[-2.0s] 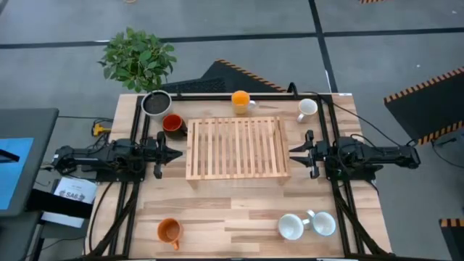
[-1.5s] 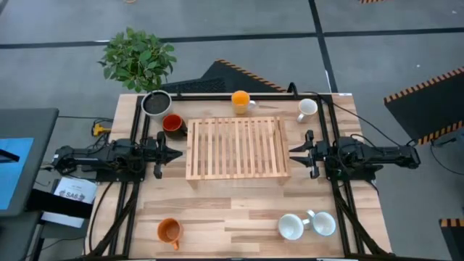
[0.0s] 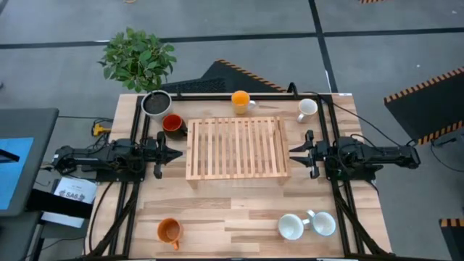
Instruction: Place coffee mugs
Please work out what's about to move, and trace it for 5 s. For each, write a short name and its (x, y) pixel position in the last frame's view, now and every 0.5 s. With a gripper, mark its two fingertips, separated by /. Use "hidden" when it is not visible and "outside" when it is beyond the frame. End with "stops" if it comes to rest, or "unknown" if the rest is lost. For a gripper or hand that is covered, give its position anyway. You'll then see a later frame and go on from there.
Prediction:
robot's left gripper: (183, 155)/(183, 155) (183, 155)/(183, 155) (183, 155)/(183, 155) (183, 155)/(183, 155) (183, 155)/(183, 155) (183, 155)/(183, 155) (171, 141)/(171, 141) (167, 117)/(168, 118) (160, 128)/(165, 135) (169, 130)/(171, 138) (173, 126)/(173, 134)

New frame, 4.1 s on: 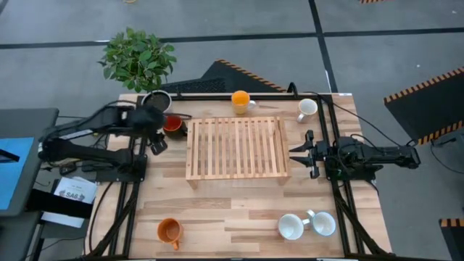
black mug with red interior: (174, 127) (174, 127) (174, 127) (173, 125) (172, 123) (171, 122) (183, 115) (201, 126) stops
robot's left gripper: (162, 128)/(166, 135) (169, 130)/(170, 137) (172, 127)/(172, 134) (172, 131)/(172, 138) (169, 131)/(169, 131) (170, 135)/(170, 135) (184, 128)/(184, 128) (196, 139)/(196, 140) (197, 139)/(197, 141) (202, 131)/(202, 138) (202, 117)/(203, 126)

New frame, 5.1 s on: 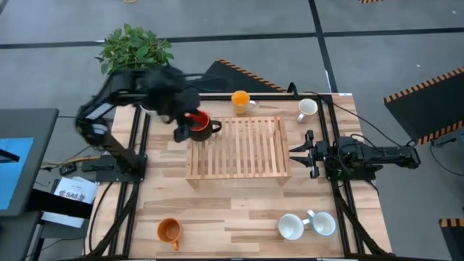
small white mug: (307, 110) (307, 110) (307, 110) (307, 110) (307, 110) (307, 110) (307, 112) (307, 100) (265, 116) (244, 124) (237, 125)
robot's left gripper: (200, 117)/(201, 126) (186, 116)/(189, 125) (183, 115)/(186, 123) (180, 106)/(184, 113) (174, 102)/(177, 108) (172, 100)/(176, 106) stops
robot's right gripper: (290, 157)/(290, 151) (290, 157)/(290, 151) (306, 137)/(304, 132) (298, 103)/(300, 102) (314, 109)/(318, 111) (312, 109)/(317, 112) (314, 114)/(315, 115) (315, 95)/(317, 95) (261, 108)/(262, 108) (246, 116)/(247, 115) (240, 120)/(242, 119)

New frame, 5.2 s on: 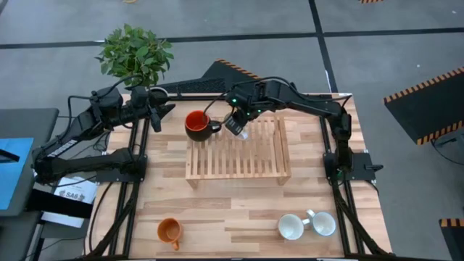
robot's right gripper: (235, 120)/(238, 116) (235, 114)/(241, 107) (266, 113)/(272, 106) (281, 107)/(287, 104) (251, 95)/(256, 96) (245, 95)/(251, 96) (246, 95)/(251, 96) (247, 98)/(252, 98) (247, 99)/(252, 99) (250, 99)/(250, 99) (253, 94)/(253, 94)

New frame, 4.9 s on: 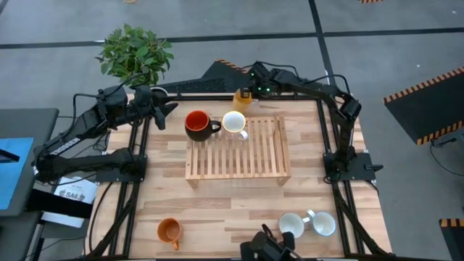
yellow mug with white handle: (243, 100) (255, 92) (267, 83) (273, 86) (273, 86) (272, 87) (272, 88) (277, 89) (273, 120) (265, 125) (266, 124)
robot's right gripper: (251, 95)/(252, 95) (262, 87)/(263, 87) (276, 78)/(276, 78) (284, 81)/(284, 81) (284, 81)/(284, 81) (284, 81)/(284, 81) (283, 81)/(283, 81) (288, 82)/(288, 82) (282, 110)/(282, 110) (273, 114)/(273, 114) (272, 114)/(275, 112)

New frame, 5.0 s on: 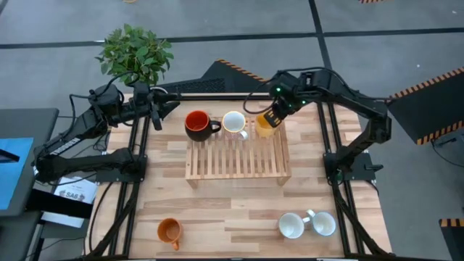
orange mug: (170, 232) (170, 232) (170, 232) (170, 232) (170, 232) (170, 232) (170, 232) (178, 216) (189, 189) (201, 162) (198, 155)
robot's left gripper: (177, 96)/(179, 102) (178, 98)/(180, 104) (176, 115)/(175, 122) (178, 141)/(174, 147) (190, 192)/(187, 200) (173, 216)/(171, 225) (170, 214)/(169, 222) (170, 215)/(170, 222) (170, 216)/(170, 217) (192, 172)/(192, 172) (187, 145)/(187, 145)
robot's right gripper: (272, 114)/(275, 112) (279, 106)/(282, 104) (285, 108)/(293, 101) (303, 110)/(312, 103) (306, 114)/(314, 105) (305, 114)/(313, 105) (305, 113)/(314, 105) (305, 112)/(314, 104) (305, 113)/(314, 104) (305, 109)/(314, 101) (303, 109)/(312, 102)

